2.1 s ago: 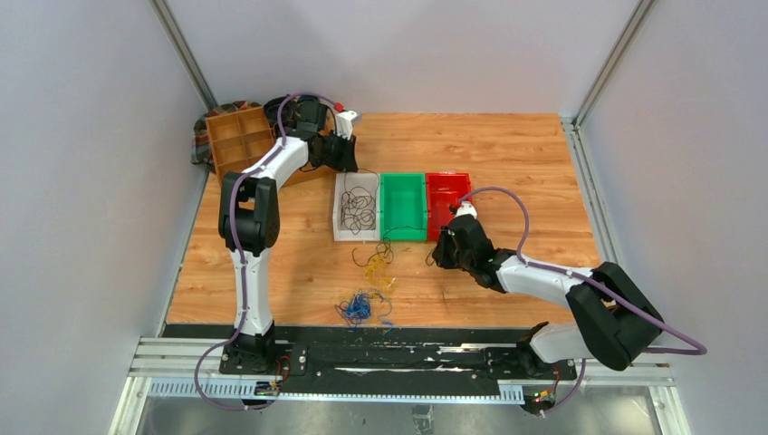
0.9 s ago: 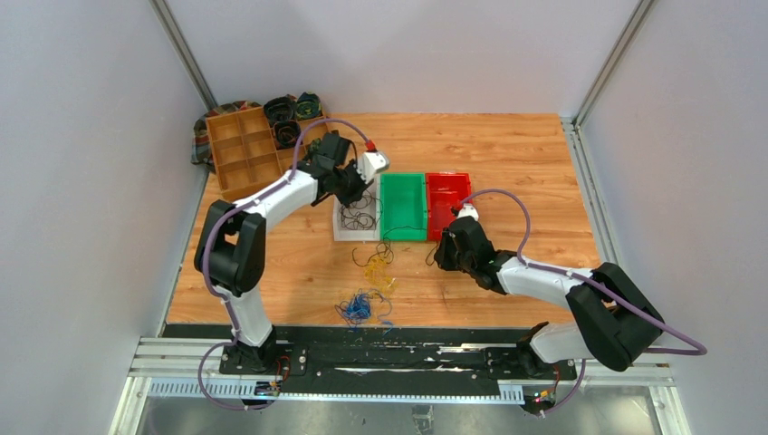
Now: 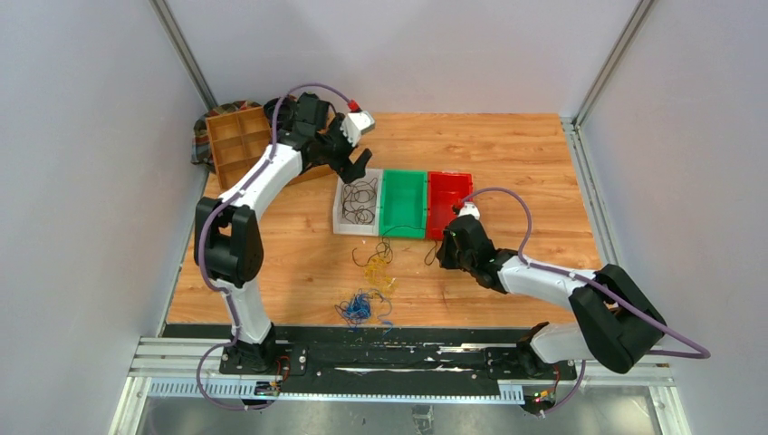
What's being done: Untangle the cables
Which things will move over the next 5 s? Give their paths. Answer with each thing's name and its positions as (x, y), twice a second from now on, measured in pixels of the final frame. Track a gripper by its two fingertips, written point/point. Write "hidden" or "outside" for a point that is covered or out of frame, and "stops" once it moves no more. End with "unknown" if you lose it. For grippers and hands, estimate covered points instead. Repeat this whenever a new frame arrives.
dark brown cable: (389, 250) (389, 250) (389, 250) (398, 245) (404, 203) (399, 178) (394, 153) (379, 148) (354, 155) (330, 161) (340, 157)
yellow cable: (379, 273) (379, 273) (379, 273) (384, 276) (393, 276) stops
robot's left gripper: (348, 151)/(365, 175) (330, 167)/(347, 191) (323, 179)/(341, 203) (314, 162)/(334, 185) (315, 160)/(334, 184) (317, 157)/(336, 180) (308, 150)/(330, 167) (328, 174)/(341, 191) (369, 161)/(381, 189) (330, 176)/(354, 199) (259, 168)/(295, 179)
robot's right gripper: (438, 254)/(439, 254) (427, 247)/(445, 248) (436, 245)/(437, 245) (442, 199)/(443, 199) (413, 147)/(414, 147) (399, 115)/(400, 115) (391, 77)/(392, 77) (413, 34)/(414, 34) (405, 29)/(406, 29) (385, 60)/(385, 60) (365, 75)/(365, 75)

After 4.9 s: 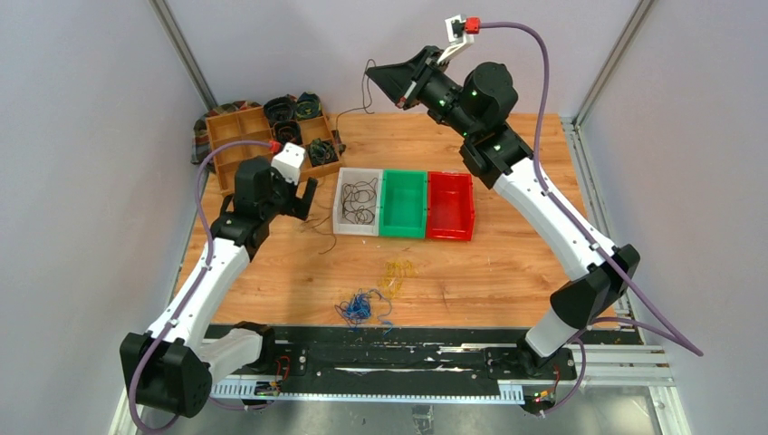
dark brown cable: (336, 160) (356, 146) (356, 157) (359, 176) (358, 195) (355, 204) (355, 204) (355, 207) (360, 205) (363, 201) (362, 198)
robot's left gripper: (275, 182)/(309, 196) (249, 160)/(288, 168) (247, 153)/(286, 157) (247, 144)/(285, 147) (249, 140)/(287, 144) (261, 140)/(296, 147) (271, 140)/(304, 153) (274, 145)/(305, 160) (275, 146)/(306, 161) (282, 149)/(310, 169) (294, 170)/(316, 194)
robot's right gripper: (369, 70)/(370, 70) (365, 73)/(365, 73) (361, 79)/(361, 79) (369, 121)/(370, 121) (357, 164)/(358, 163) (357, 186)/(359, 185) (348, 177)/(364, 168) (347, 202)/(357, 195) (351, 208)/(356, 204) (349, 196)/(371, 181) (373, 276)/(393, 252)

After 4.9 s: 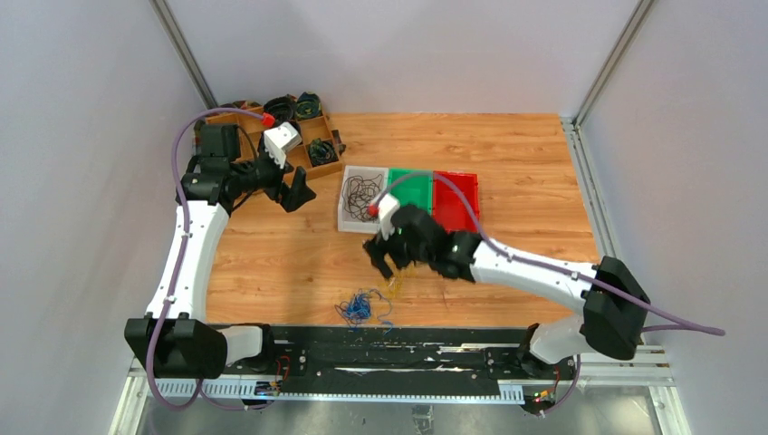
yellow cable: (395, 276) (393, 276) (382, 270) (387, 260) (391, 260) (391, 260) (391, 260) (389, 259) (390, 256) (388, 258) (386, 261)
blue cable bundle: (361, 309) (358, 309) (356, 300) (356, 300) (356, 300) (356, 296) (354, 284) stops
robot's left gripper: (294, 170)/(316, 194) (294, 171)/(315, 195) (293, 171)/(314, 196) (323, 219)/(333, 250) (348, 272)/(348, 303) (344, 248)/(346, 278) (341, 236)/(343, 266) (337, 223)/(340, 259) (341, 207)/(347, 244) stops
robot's right gripper: (373, 261)/(394, 239) (369, 309)/(381, 288) (354, 265)/(361, 260) (361, 256)/(378, 246) (417, 254)/(437, 249) (421, 252)/(438, 249) (414, 260)/(427, 257) (405, 257)/(406, 256) (398, 233)/(398, 233) (401, 250)/(409, 246) (393, 251)/(397, 248)

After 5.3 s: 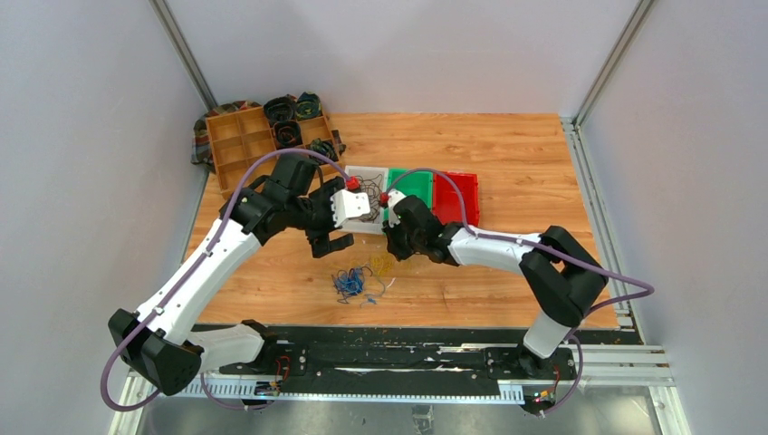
yellow cable: (385, 262) (386, 260) (384, 260) (378, 255) (371, 252) (366, 254) (360, 256) stops
robot's left gripper: (339, 210)/(345, 247) (340, 211)/(348, 247) (341, 206)/(348, 243) (343, 206)/(351, 242) (354, 211)/(362, 239) (353, 227)/(353, 257) (346, 227)/(344, 252) (348, 228)/(348, 233) (343, 236)/(342, 243) (351, 214)/(350, 241) (356, 225)/(356, 238)
robot's right gripper: (389, 249)/(389, 248) (382, 238)/(390, 232) (389, 253)/(392, 251) (381, 229)/(381, 229) (369, 234)/(370, 234) (369, 235)/(370, 234) (358, 236)/(359, 236) (357, 238)/(358, 238) (364, 232)/(365, 232) (363, 231)/(363, 231) (358, 235)/(359, 235)

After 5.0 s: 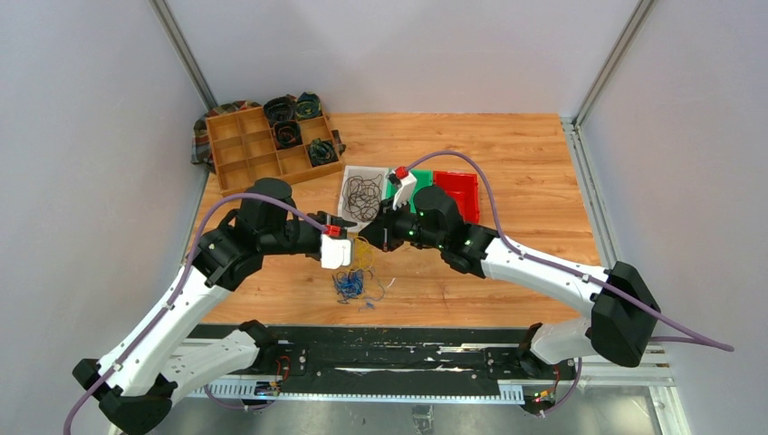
yellow cable: (360, 254) (359, 253) (359, 249) (357, 244) (353, 237) (360, 236) (357, 228) (362, 224) (362, 210) (322, 163) (340, 174)
robot's left gripper: (357, 225)/(356, 240) (361, 232)/(360, 246) (357, 232)/(357, 232) (348, 214)/(348, 214) (349, 210)/(349, 210) (354, 220)/(354, 220) (361, 217)/(361, 217) (362, 206)/(362, 206) (360, 184)/(360, 184) (336, 130)/(336, 130) (340, 137)/(340, 137)
robot's right gripper: (358, 235)/(358, 235) (357, 233)/(358, 233) (363, 236)/(365, 235) (378, 229)/(398, 212) (350, 224)/(361, 211) (346, 212)/(360, 199) (340, 215)/(350, 206) (353, 229)/(360, 224) (364, 243)/(371, 238) (383, 266)/(392, 260) (381, 246)/(398, 234)

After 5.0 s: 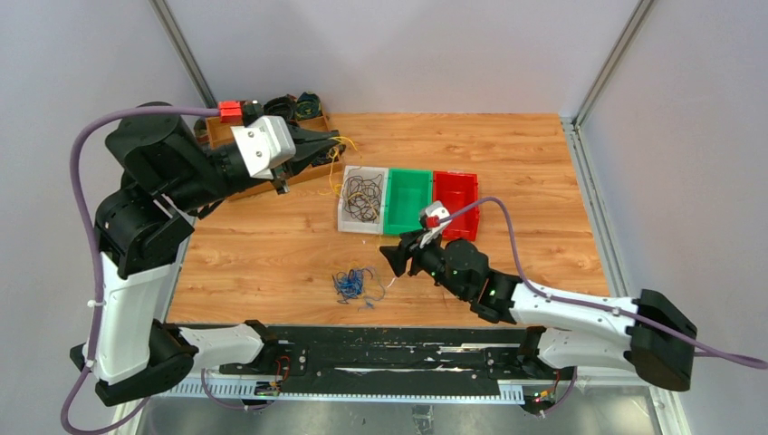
yellow cable: (341, 174) (358, 200) (403, 204) (437, 200) (449, 203) (450, 210) (451, 217) (451, 216) (451, 212) (453, 206) (454, 204)
robot's left gripper: (340, 137)/(340, 137) (355, 164)/(355, 164) (406, 171)/(406, 171) (447, 160)/(447, 160) (467, 162)/(467, 162) (458, 190)/(458, 190) (453, 197)/(453, 199) (456, 176)/(462, 202) (432, 160)/(442, 192) (358, 183)/(372, 213) (347, 181)/(363, 210)
robot's right gripper: (381, 247)/(398, 235) (379, 237)/(400, 215) (441, 217)/(468, 213) (492, 224)/(518, 229) (490, 228)/(515, 233) (495, 231)/(520, 236) (496, 231)/(521, 236) (497, 227)/(522, 233) (478, 222)/(506, 225) (403, 241)/(421, 237) (399, 246)/(401, 245)

